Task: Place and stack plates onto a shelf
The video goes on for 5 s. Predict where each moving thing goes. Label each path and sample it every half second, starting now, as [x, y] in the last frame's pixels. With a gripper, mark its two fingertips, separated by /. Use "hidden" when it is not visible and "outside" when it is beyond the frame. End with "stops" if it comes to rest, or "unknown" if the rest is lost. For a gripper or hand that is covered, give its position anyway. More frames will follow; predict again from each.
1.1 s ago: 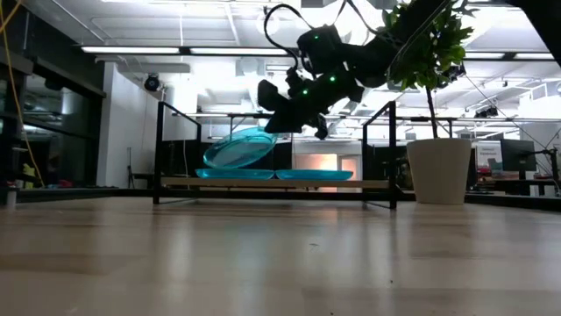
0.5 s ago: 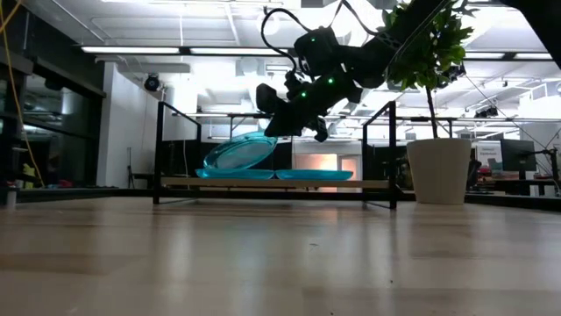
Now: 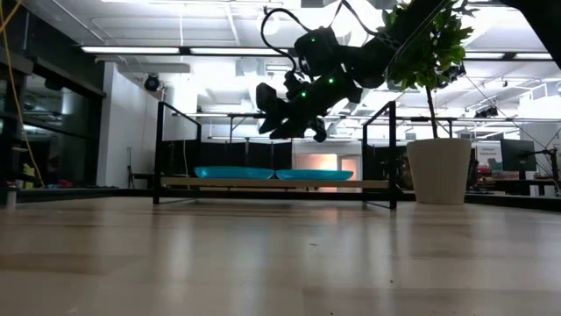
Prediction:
robot's left gripper: outside outside outside [225, 24]/[224, 19] [212, 30]/[211, 24] [174, 74]/[171, 67] [163, 94]/[160, 91] [163, 93]/[163, 93] [160, 104]/[160, 104] [160, 117]/[160, 117] [156, 97]/[156, 97]
robot's right gripper: [261, 132]/[269, 136] [264, 102]/[273, 107] [296, 61]/[301, 71] [303, 18]/[305, 29] [304, 29]/[305, 39] [315, 15]/[314, 27] [394, 30]/[385, 43] [407, 79]/[407, 80] [418, 107]/[418, 107] [417, 110]/[417, 110] [431, 86]/[431, 86]

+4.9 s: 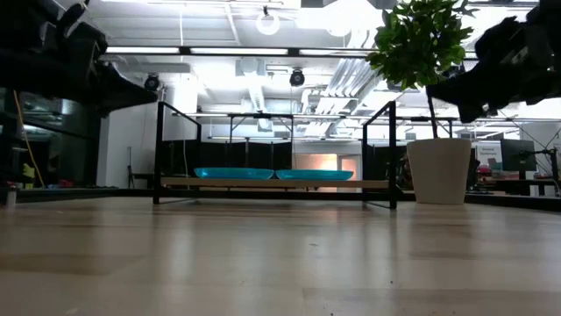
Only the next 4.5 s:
robot's left gripper: [158, 102]/[158, 102] [152, 81]/[152, 81] stops
robot's right gripper: [427, 94]/[427, 94] [435, 81]/[435, 81] stops

